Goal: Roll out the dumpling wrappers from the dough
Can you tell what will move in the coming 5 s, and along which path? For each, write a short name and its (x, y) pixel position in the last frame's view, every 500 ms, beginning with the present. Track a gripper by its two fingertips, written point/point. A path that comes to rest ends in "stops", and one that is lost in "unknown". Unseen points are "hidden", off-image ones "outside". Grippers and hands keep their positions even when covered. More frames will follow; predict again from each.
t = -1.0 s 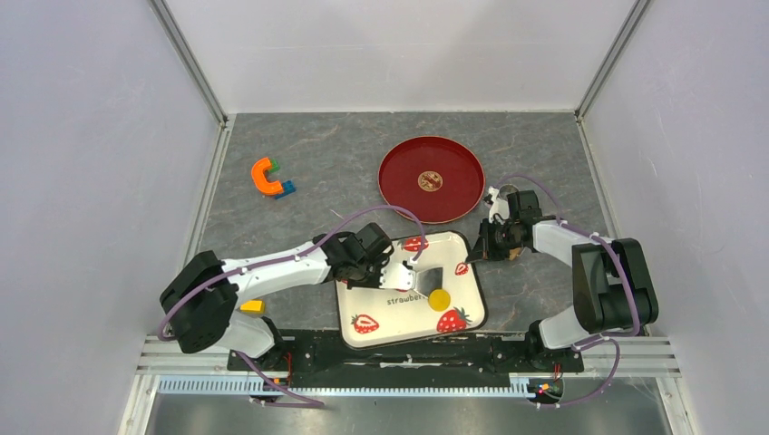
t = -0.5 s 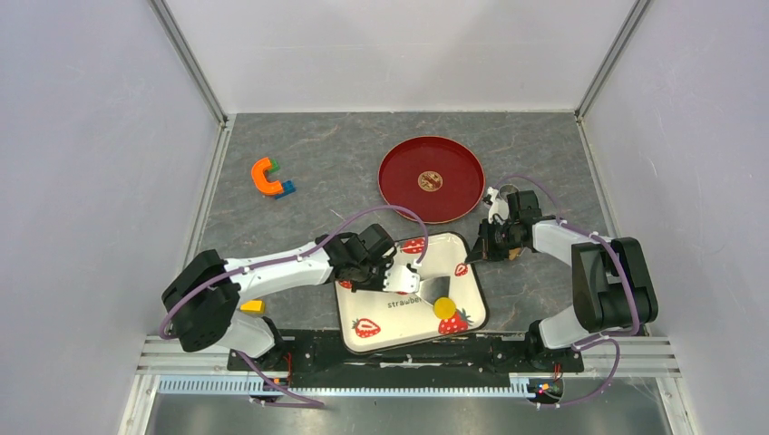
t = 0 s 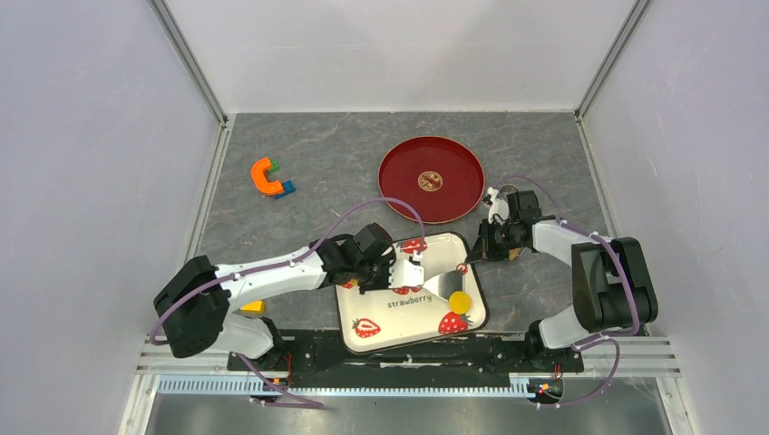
round yellow dough wrapper: (460, 302) (463, 258) (450, 201) (436, 173) (433, 177) (430, 181) (430, 181) (428, 181) (426, 181) stops
metal spatula with wooden handle: (433, 285) (430, 249) (417, 202) (404, 177) (401, 177) (405, 177) (408, 177) (410, 176) (380, 163) (338, 177) (322, 198)
robot's left gripper: (386, 282)/(386, 283) (386, 262)/(386, 263) (380, 228)/(380, 229) (376, 204)/(376, 204) (376, 203)/(376, 204) (375, 202)/(376, 203) (375, 198)/(375, 199) (371, 191)/(371, 191) (345, 182)/(346, 182) (324, 205)/(325, 205) (313, 232)/(314, 232)
robot's right gripper: (468, 260)/(469, 260) (467, 257)/(480, 257) (480, 218)/(485, 218) (459, 173)/(459, 173) (421, 176)/(422, 176) (421, 177)/(421, 177) (423, 179)/(423, 180) (421, 179)/(422, 179) (416, 179)/(419, 179) (422, 174)/(443, 177) (454, 200)/(481, 205)

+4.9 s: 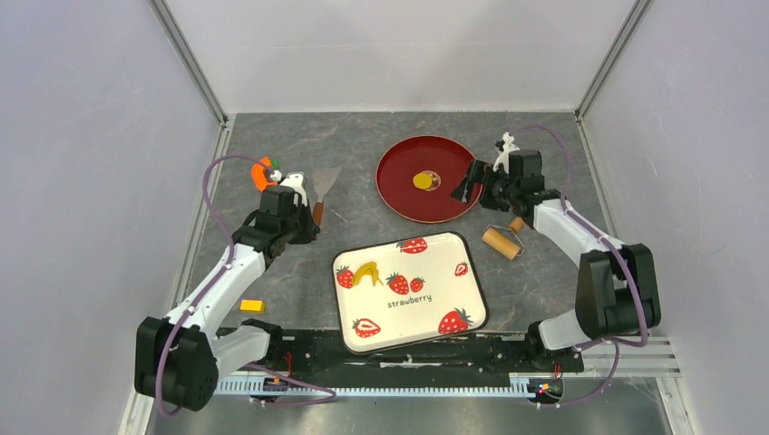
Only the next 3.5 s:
metal spatula with wooden handle: (322, 193) (320, 212) (316, 223) stops
robot's left gripper: (315, 229)/(316, 229) (309, 243)/(312, 243) (302, 231)/(326, 227) (317, 206)/(335, 198) (285, 200)/(309, 196) (281, 226)/(307, 224) (281, 209)/(306, 209) (279, 207)/(304, 207)
robot's right gripper: (452, 194)/(478, 199) (463, 219)/(492, 221) (470, 223)/(500, 223) (471, 216)/(502, 216) (489, 216)/(523, 215) (513, 212)/(551, 214) stops

